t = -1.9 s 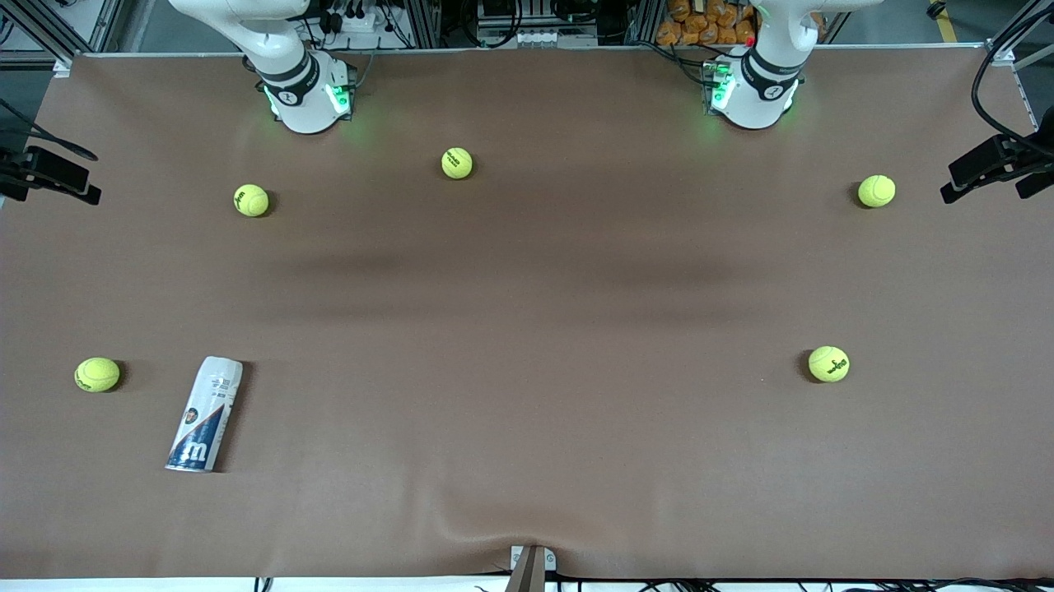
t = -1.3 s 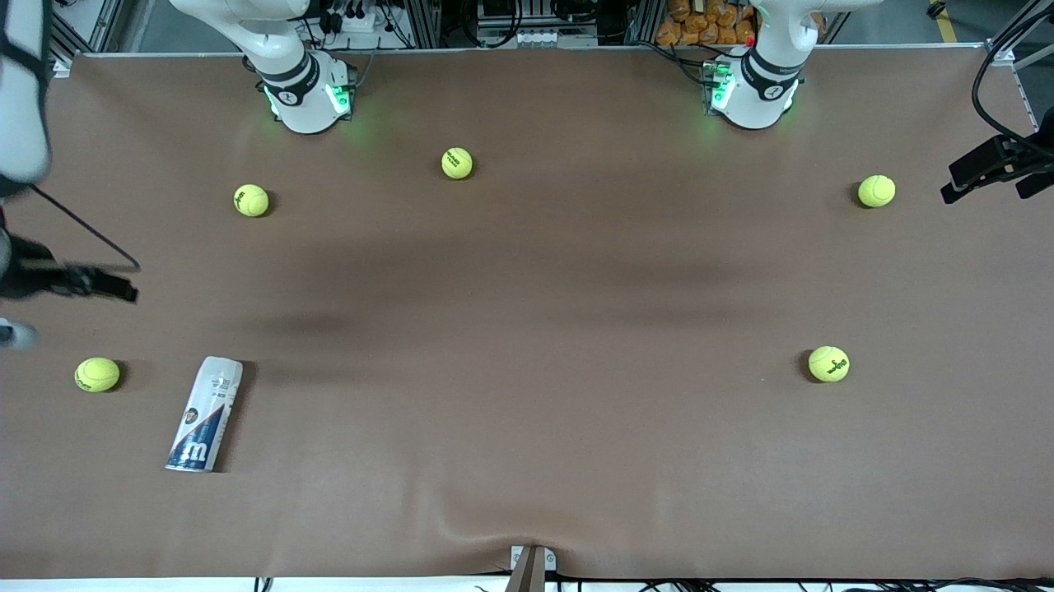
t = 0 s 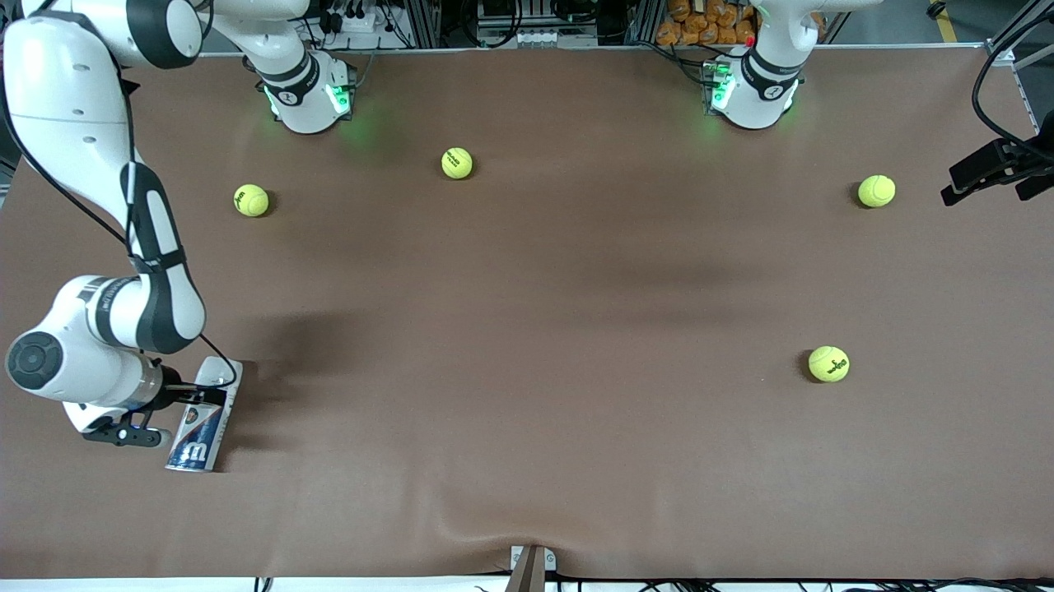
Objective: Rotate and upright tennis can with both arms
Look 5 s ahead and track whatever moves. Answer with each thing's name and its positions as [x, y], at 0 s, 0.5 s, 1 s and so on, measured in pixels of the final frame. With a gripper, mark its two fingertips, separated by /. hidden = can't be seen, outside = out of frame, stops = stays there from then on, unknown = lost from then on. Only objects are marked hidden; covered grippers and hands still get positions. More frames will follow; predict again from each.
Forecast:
white and blue tennis ball can: [206, 414] [203, 416] [199, 418] [240, 417] [343, 412] [473, 347] [523, 318] [533, 320] [532, 310] [530, 292] [529, 279]
robot's left gripper: [947, 200]/[1016, 194] [948, 201]/[1016, 194] [948, 201]/[1016, 194] [948, 201]/[1017, 194] [963, 201]/[1031, 192] [955, 200]/[1024, 193] [956, 200]/[1024, 193] [953, 202]/[1021, 195] [932, 228]/[997, 221] [895, 268]/[953, 262] [872, 273]/[918, 268]
robot's right gripper: [173, 394]/[217, 399] [189, 401]/[232, 406] [188, 411]/[223, 411] [193, 420]/[231, 408] [300, 423]/[328, 391] [460, 364]/[465, 325] [523, 335]/[520, 300] [521, 344]/[517, 303] [489, 334]/[502, 287] [332, 372]/[377, 333] [147, 321]/[212, 297]

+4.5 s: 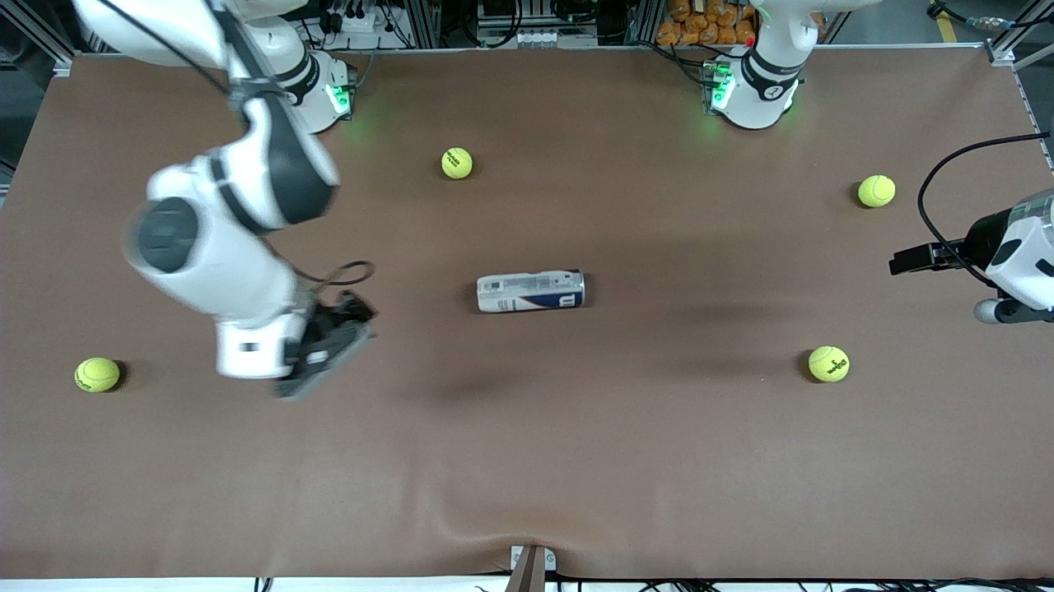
robot's left gripper: [894, 269]/[953, 262] [870, 274]/[915, 268] [823, 303]/[841, 294] [745, 335]/[764, 325] [661, 353]/[676, 342] [621, 338]/[635, 332] [598, 325]/[615, 321] [589, 312]/[605, 307] [573, 305]/[589, 300] [561, 302]/[575, 297] [564, 306]/[569, 304]
robot's right gripper: [321, 373]/[367, 334] [140, 314]/[206, 292] [61, 221]/[133, 216] [27, 200]/[99, 201] [21, 196]/[92, 198] [26, 200]/[94, 204] stops

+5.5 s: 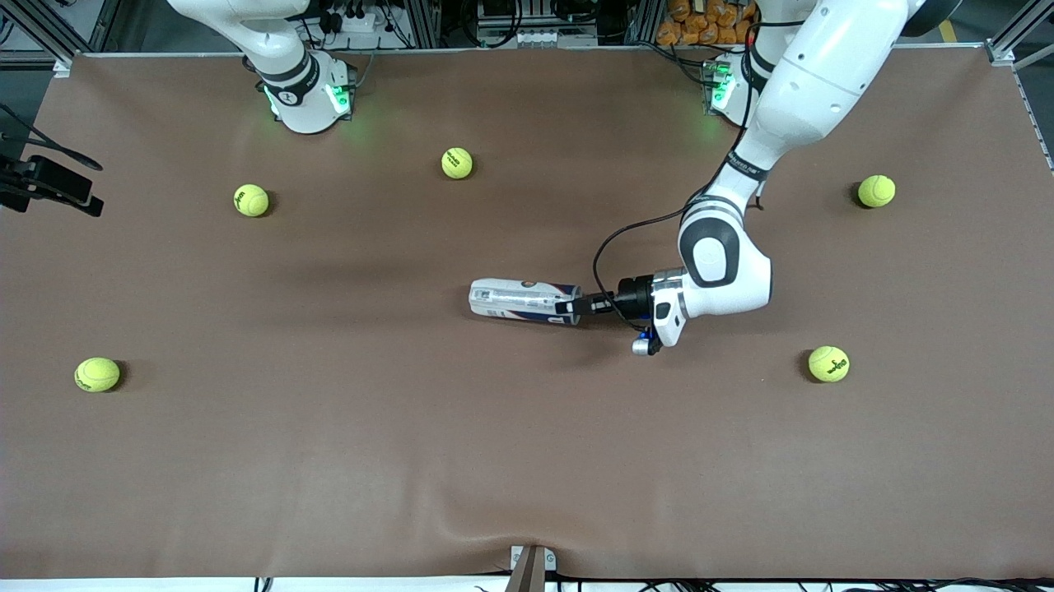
white and blue tennis ball can: [525, 301] [525, 301] [533, 296] [537, 283] [540, 281] [543, 278] [545, 276] [545, 276] [548, 286] stops
robot's left gripper: [556, 309]/[556, 309] [547, 310]/[548, 310] [539, 304]/[541, 303] [533, 281]/[536, 281] [539, 277]/[541, 277] [528, 273]/[530, 272] [526, 273]/[529, 272] [522, 275]/[524, 274] [515, 277]/[528, 272] [507, 280]/[535, 269] [509, 280]/[545, 265]

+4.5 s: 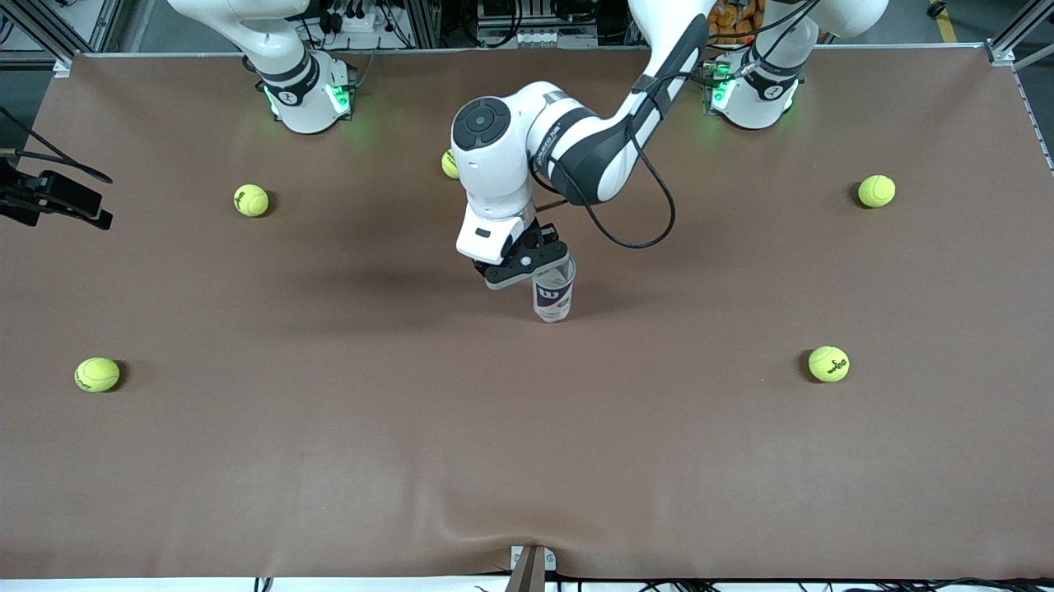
robot's left gripper: [507, 280]/[535, 269] [509, 281]/[546, 265] [533, 292]/[582, 268] [585, 312]/[636, 283] [700, 340]/[756, 312] [784, 358]/[842, 335] [866, 310]/[930, 292] [890, 260]/[959, 245] [883, 221]/[952, 206] [916, 230]/[985, 216] [906, 223]/[977, 216]
robot's right gripper: [39, 219]/[106, 222] [40, 218]/[107, 222] [41, 220]/[108, 223] [46, 222]/[113, 224] [60, 223]/[128, 224] [80, 241]/[147, 240] [77, 256]/[144, 255] [80, 255]/[147, 254] [227, 253]/[291, 236] [327, 258]/[386, 238] [147, 260]/[210, 260]

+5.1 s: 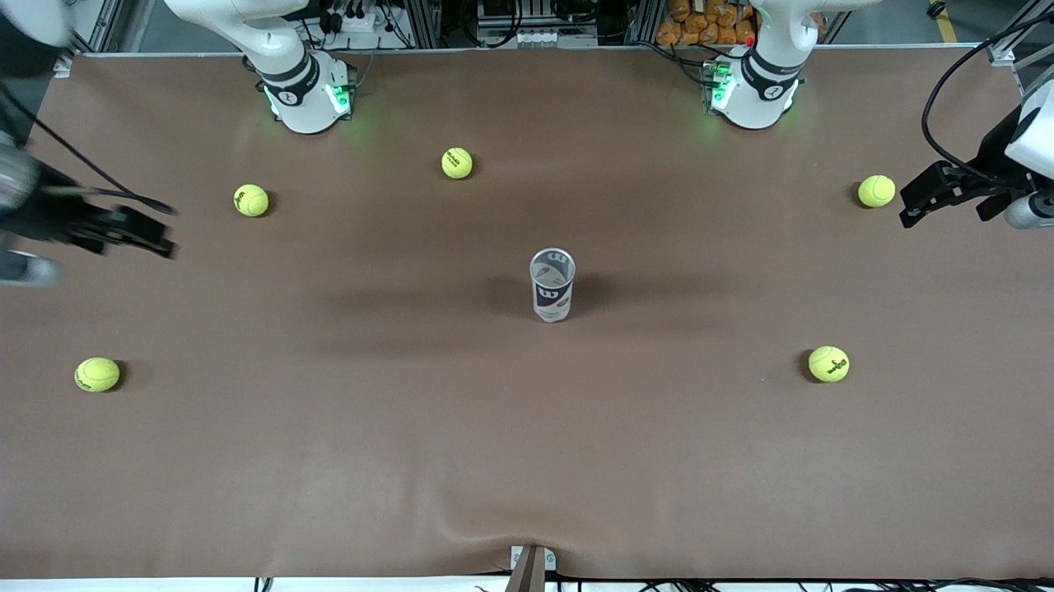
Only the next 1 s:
robot's right gripper: [104, 246]/[166, 250] [57, 206]/[122, 213] [58, 195]/[124, 199]

